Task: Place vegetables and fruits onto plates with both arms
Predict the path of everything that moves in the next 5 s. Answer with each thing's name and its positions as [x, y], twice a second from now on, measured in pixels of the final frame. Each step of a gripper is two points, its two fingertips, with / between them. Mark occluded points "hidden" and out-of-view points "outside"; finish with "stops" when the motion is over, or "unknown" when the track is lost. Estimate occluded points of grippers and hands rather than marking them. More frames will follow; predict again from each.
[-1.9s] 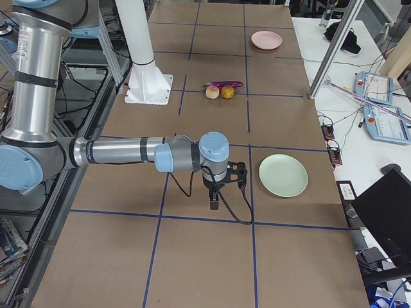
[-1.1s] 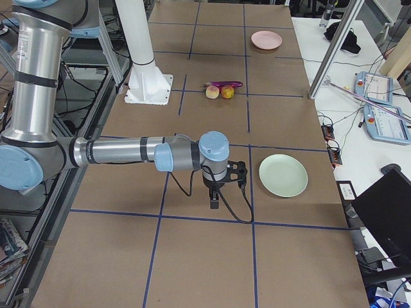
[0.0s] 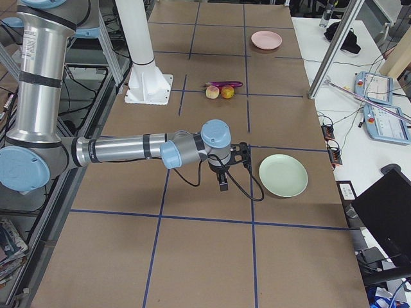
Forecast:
red-yellow pomegranate: [227, 92] [227, 92] [227, 92] [227, 92] [227, 92] [227, 92] [229, 92] [236, 91] [247, 97] [265, 118] [272, 143]
robot's left gripper: outside outside outside outside outside outside outside outside outside outside/[218, 3] [227, 17]/[224, 21]
robot's right gripper: [220, 166]/[224, 187] [229, 139]/[233, 157] [236, 99]/[236, 115] [235, 82]/[232, 96] [232, 81]/[229, 94] [229, 85]/[226, 97] [229, 88]/[226, 98] [234, 87]/[231, 97] [249, 93]/[248, 103] [273, 123]/[276, 133] [285, 157]/[292, 167]

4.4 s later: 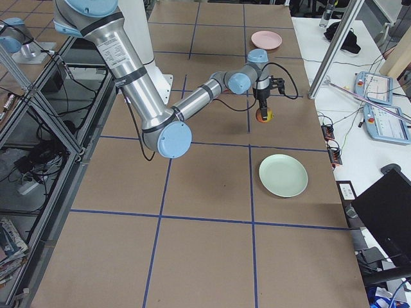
red-yellow pomegranate: [264, 115] [271, 140] [278, 165] [283, 186] [281, 182] [279, 178] [276, 175] [274, 172] [273, 170] stops
purple eggplant: hidden hidden hidden [224, 86] [224, 86] [224, 86] [225, 86] [228, 85] [231, 84] [242, 75] [264, 54]
robot's left gripper: outside/[217, 2] [227, 14]/[223, 18] [226, 39]/[223, 43] [216, 59]/[213, 65] [216, 71]/[213, 77] [213, 77]/[210, 82] [210, 80]/[207, 85] [210, 81]/[207, 85] [215, 82]/[214, 84] [227, 75]/[227, 76] [249, 54]/[249, 56]
robot's right gripper: [269, 118]/[272, 128] [284, 153]/[291, 163] [284, 171]/[291, 182] [284, 165]/[292, 177] [283, 152]/[291, 166] [282, 149]/[290, 163] [280, 148]/[288, 163] [279, 148]/[287, 163] [278, 148]/[286, 163] [278, 147]/[285, 161] [274, 131]/[279, 147]

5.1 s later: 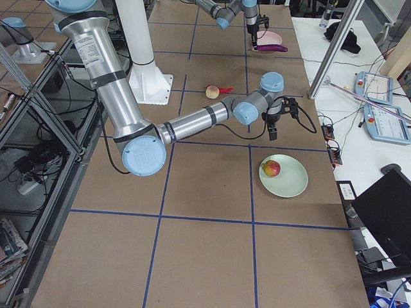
pale yellow-pink peach: [213, 92] [213, 92] [213, 92] [213, 92] [213, 92] [213, 92] [214, 91] [216, 91] [244, 106] [276, 125] [291, 141]
purple eggplant: [270, 48] [272, 42] [273, 36] [274, 34] [273, 37] [273, 40] stops
robot's left gripper: [254, 49]/[254, 51] [263, 33]/[263, 36] [261, 29]/[262, 32] [260, 26]/[261, 34] [261, 26]/[262, 33] [261, 25]/[262, 32] [261, 26]/[263, 32] [256, 34]/[258, 40] [244, 49]/[246, 53] [225, 71]/[224, 77] [213, 83]/[211, 91]
robot's right gripper: [269, 124]/[273, 140] [254, 104]/[255, 120] [240, 88]/[238, 103] [226, 76]/[222, 89] [221, 77]/[215, 87] [217, 83]/[212, 92] [216, 88]/[211, 96] [217, 89]/[213, 95] [240, 90]/[237, 97] [276, 112]/[275, 120] [301, 146]/[302, 154]

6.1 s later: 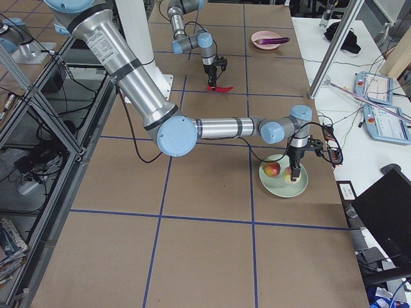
pale yellow-pink peach: [292, 175] [292, 181] [292, 187] stops
red chili pepper: [220, 89] [235, 77] [250, 65] [263, 43] [271, 28] [269, 32] [266, 35] stops
robot's left gripper: [215, 88]/[214, 91] [224, 83]/[224, 85] [250, 58]/[250, 60] [264, 30]/[265, 32] [264, 29]/[264, 31] [264, 24]/[264, 31] [258, 6]/[258, 12] outside outside outside outside
robot's right gripper: [291, 171]/[293, 181] [301, 160]/[304, 175] [295, 150]/[295, 169] [283, 149]/[283, 169] [278, 151]/[278, 171] [273, 155]/[273, 175] [266, 172]/[268, 194] [250, 188]/[252, 212] [230, 180]/[230, 203] [219, 183]/[218, 206] [215, 185]/[214, 208]

